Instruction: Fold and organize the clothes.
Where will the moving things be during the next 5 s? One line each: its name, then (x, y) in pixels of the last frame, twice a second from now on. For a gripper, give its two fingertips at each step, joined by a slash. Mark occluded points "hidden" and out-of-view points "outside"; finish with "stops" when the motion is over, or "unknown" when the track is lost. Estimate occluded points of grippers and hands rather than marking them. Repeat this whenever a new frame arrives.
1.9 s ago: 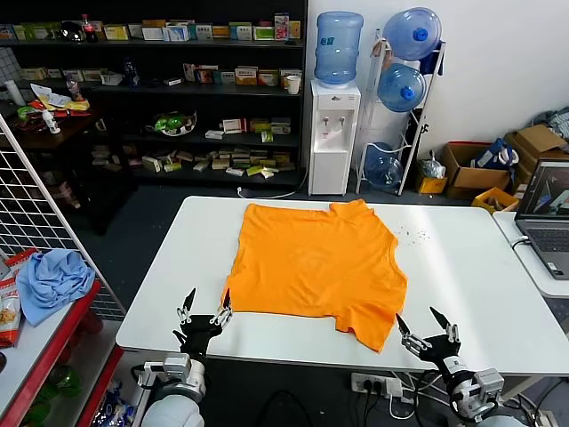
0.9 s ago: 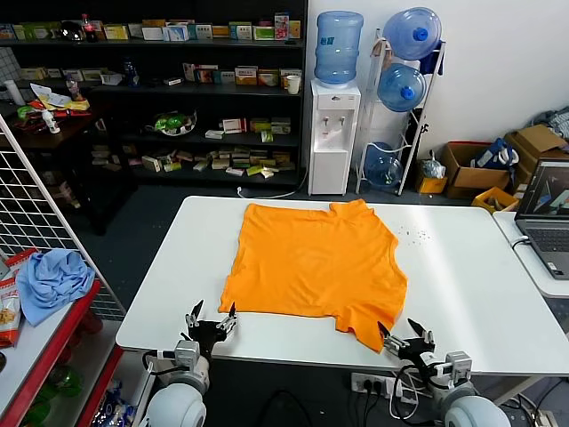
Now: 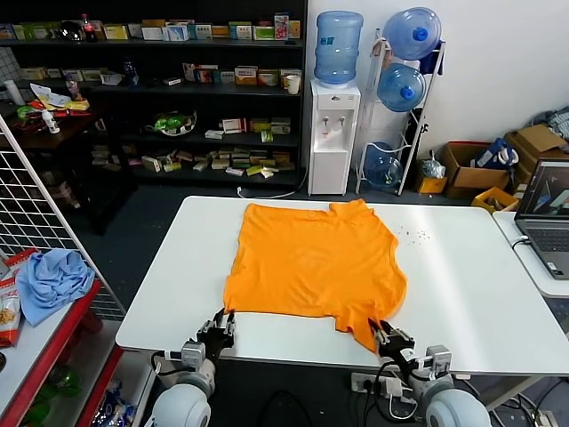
orange T-shirt: (317, 266) (319, 271) (325, 286) (325, 271) (325, 264) (325, 263) (325, 263) (325, 263) (325, 264) (325, 273) (326, 286)
robot's left gripper: (222, 309)/(233, 310) (222, 309)/(224, 309) (216, 312)/(218, 312) (225, 293)/(226, 293) (235, 276)/(236, 276) (232, 274)/(243, 277) (221, 286)/(250, 290) (223, 289)/(251, 291) (232, 296)/(241, 297) (232, 303)/(234, 303) (227, 323)/(229, 323)
robot's right gripper: (377, 322)/(371, 322) (392, 332)/(389, 333) (405, 337)/(402, 337) (411, 295)/(408, 296) (401, 273)/(399, 273) (409, 284)/(392, 287) (424, 305)/(392, 310) (420, 311)/(396, 315) (415, 317)/(408, 318) (420, 320)/(417, 321) (426, 342)/(423, 343)

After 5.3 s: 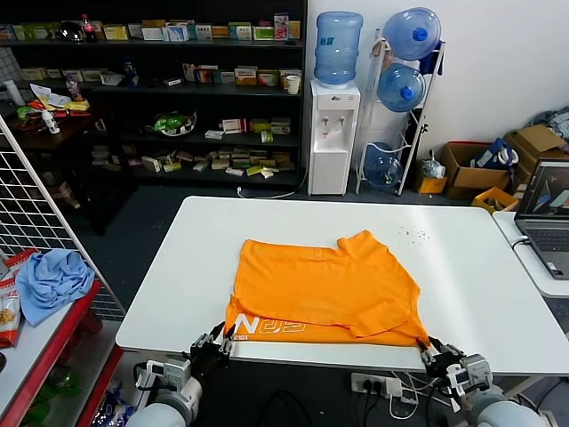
orange T-shirt: (326, 294) (326, 294) (326, 294) (326, 294) (326, 293) (324, 293) (323, 294) (321, 298) (319, 310) stops
robot's left gripper: (224, 324)/(236, 326) (217, 296)/(247, 302) (232, 257)/(261, 262) (240, 237)/(267, 240) (238, 238)/(264, 241) (245, 245)/(257, 247) (245, 247)/(247, 247) (236, 257)/(238, 257) (229, 283)/(230, 283) (223, 294)/(236, 297) (210, 296)/(240, 299)
robot's right gripper: (431, 338)/(418, 342) (436, 301)/(403, 307) (425, 260)/(396, 262) (410, 246)/(384, 246) (393, 251)/(371, 250) (377, 251)/(370, 250) (377, 245)/(375, 245) (394, 256)/(391, 256) (400, 291)/(397, 292) (406, 312)/(389, 316) (412, 316)/(380, 324)

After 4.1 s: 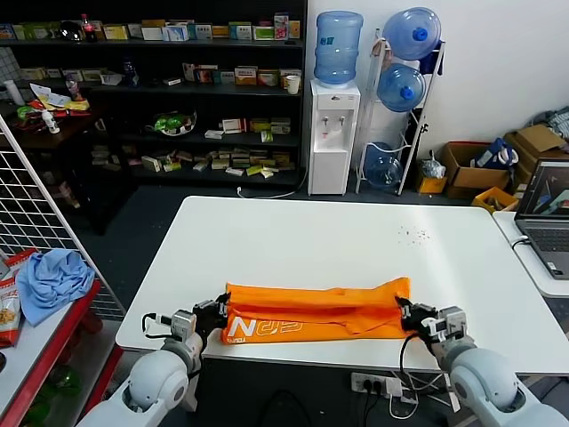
orange T-shirt: (318, 312) (318, 313) (318, 314) (318, 314) (313, 314) (290, 312) (228, 301) (235, 300) (252, 301) (266, 303) (266, 304)
robot's left gripper: (229, 290)/(230, 290) (221, 292)/(238, 296) (209, 299)/(240, 300) (216, 310)/(241, 308) (227, 313)/(235, 312) (210, 304)/(212, 304) (146, 279)/(149, 279) (166, 272)/(169, 272) (230, 280)/(232, 280) (278, 286)/(283, 286) (277, 280)/(300, 279)
robot's right gripper: (399, 300)/(396, 301) (408, 313)/(388, 318) (411, 317)/(379, 324) (408, 320)/(375, 328) (406, 320)/(374, 327) (404, 316)/(371, 323) (404, 310)/(371, 318) (407, 309)/(373, 316) (422, 298)/(388, 305) (428, 295)/(393, 301) (425, 293)/(391, 299)

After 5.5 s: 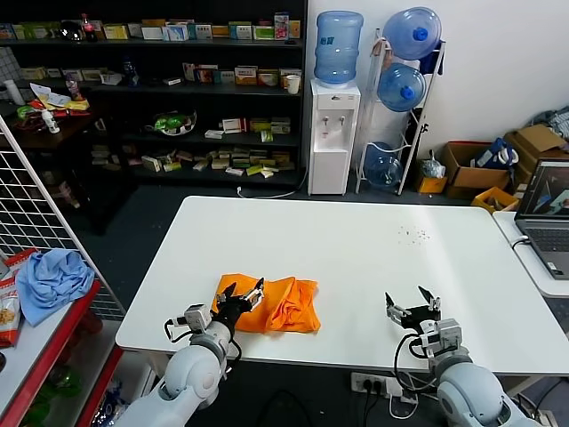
orange T-shirt: (266, 304) (266, 304) (266, 304) (267, 305) (267, 305) (253, 301) (196, 288) (124, 272) (110, 269) (138, 278) (182, 283)
robot's left gripper: (236, 283)/(265, 278) (211, 282)/(240, 279) (215, 291)/(242, 290) (214, 294)/(240, 294) (229, 298)/(242, 298) (225, 290)/(228, 290) (170, 278)/(173, 278) (94, 257)/(97, 258) (76, 238)/(79, 239) (137, 260)/(140, 261) (188, 268)/(191, 269)
robot's right gripper: (421, 290)/(387, 296) (423, 292)/(389, 298) (426, 293)/(392, 299) (426, 293)/(393, 299) (425, 290)/(391, 296) (422, 287)/(388, 293) (412, 284)/(378, 289) (405, 284)/(372, 290) (401, 286)/(368, 292) (405, 290)/(372, 296) (409, 294)/(375, 300)

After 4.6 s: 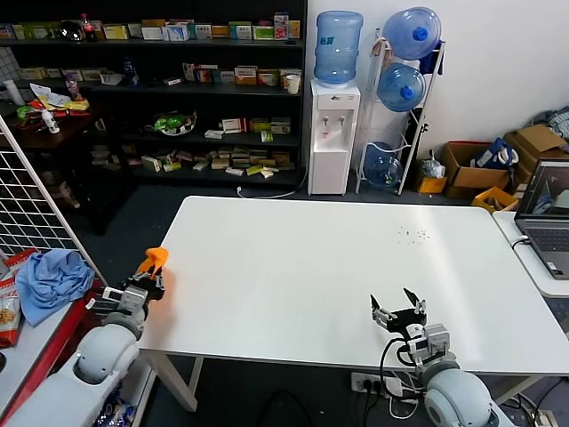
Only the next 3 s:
orange T-shirt: (145, 280) (191, 284) (237, 288) (281, 292) (295, 294) stops
robot's left gripper: (149, 262)/(152, 263) (197, 271)/(200, 272) (254, 283)/(257, 284) (312, 284)/(316, 284) (318, 269)/(340, 269) (240, 272)/(274, 277) (195, 277)/(229, 285)
robot's right gripper: (406, 291)/(372, 297) (410, 293)/(376, 300) (421, 293)/(387, 299) (433, 291)/(398, 297) (440, 291)/(405, 295) (445, 293)/(410, 296) (450, 294)/(414, 296)

